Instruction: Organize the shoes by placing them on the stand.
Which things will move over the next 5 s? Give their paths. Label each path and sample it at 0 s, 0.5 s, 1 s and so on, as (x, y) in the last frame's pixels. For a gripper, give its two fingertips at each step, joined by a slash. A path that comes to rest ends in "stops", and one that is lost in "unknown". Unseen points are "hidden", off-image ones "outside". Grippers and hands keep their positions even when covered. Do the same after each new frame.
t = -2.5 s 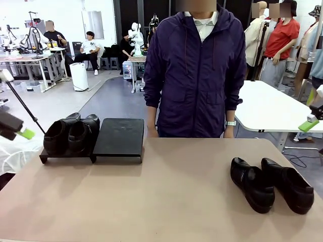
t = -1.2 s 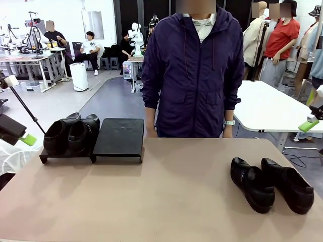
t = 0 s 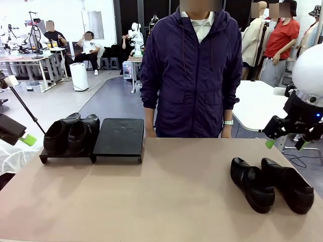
black leather shoe: (253, 185) (253, 185) (253, 185) (253, 185) (253, 185) (253, 185) (253, 182) (256, 166) (244, 162) (228, 166) (201, 171)
robot's right gripper: (296, 149)/(268, 146) (287, 164)/(261, 161) (284, 179)/(258, 176) (283, 187)/(256, 183) (280, 190)/(258, 186) (273, 191)/(263, 189) (267, 189)/(266, 189) (267, 176)/(266, 175) (282, 146)/(281, 146) (277, 152)/(276, 152) (217, 176)/(216, 175)

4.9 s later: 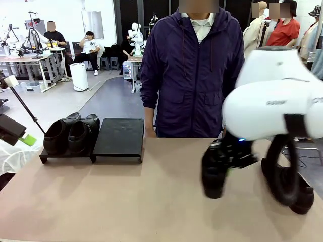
black leather shoe: (215, 168) (160, 181) (147, 193) (147, 197) stops
robot's right gripper: (232, 172)/(231, 172) (167, 184)/(166, 183) (154, 200)/(153, 200) (156, 202)/(155, 202) (158, 204)/(152, 203) (168, 195)/(149, 193) (221, 161)/(193, 154) (313, 168)/(288, 148) outside/(298, 151) stops

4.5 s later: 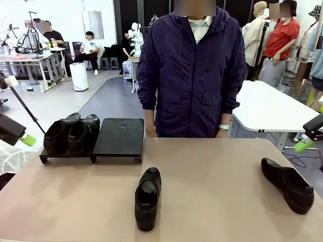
robot's left gripper: (32, 143)/(16, 142) (32, 143)/(16, 142) (97, 149)/(70, 150) (171, 172)/(140, 170) (173, 172)/(143, 170) (178, 185)/(148, 187) (178, 201)/(150, 203) (173, 201)/(147, 202) (175, 204)/(151, 204) (167, 204)/(155, 204) (159, 203)/(158, 203)

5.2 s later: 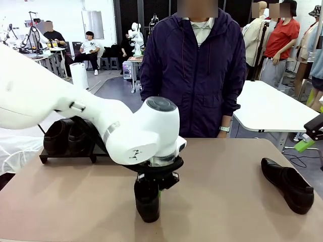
black leather shoe: (148, 191) (138, 177) (128, 163) (117, 149) (99, 137) (96, 137) (96, 130) (103, 126) (110, 131) stops
robot's left gripper: (159, 197)/(158, 197) (155, 171)/(154, 171) (146, 168)/(145, 168) (125, 152)/(124, 152) (99, 141)/(98, 141) (103, 142)/(102, 142) (105, 139)/(104, 138) (108, 127)/(107, 127) (115, 135)/(114, 135) (116, 135)/(114, 135) (120, 131)/(108, 129)

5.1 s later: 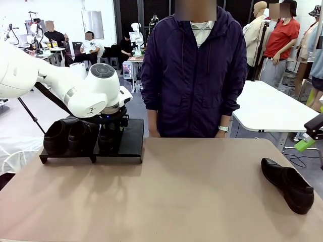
robot's left gripper: (120, 130)/(107, 127) (122, 114)/(103, 111) (117, 132)/(100, 128) (44, 147)/(22, 144) stops
robot's right gripper: outside/(297, 150) outside/(297, 150) outside/(297, 150) outside/(297, 150) outside/(297, 150) outside/(297, 150) outside/(297, 150) (322, 173)/(288, 167) (313, 173)/(281, 169) (297, 166)/(270, 164) (295, 170)/(270, 168)

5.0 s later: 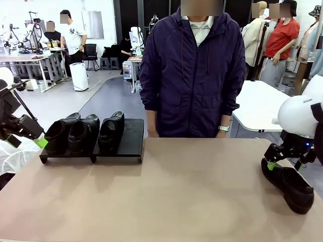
black leather shoe: (289, 185) (289, 185) (289, 185) (289, 185) (289, 185) (288, 184) (299, 163) (311, 150) (296, 153) (239, 151) (195, 184)
robot's right gripper: (295, 170)/(270, 168) (293, 172)/(269, 171) (292, 177)/(268, 177) (289, 182)/(270, 183) (283, 186)/(276, 186) (281, 185)/(280, 185) (293, 164)/(292, 164) (308, 148)/(306, 148) (301, 150)/(299, 150) (228, 149)/(227, 149) (189, 180)/(188, 180)

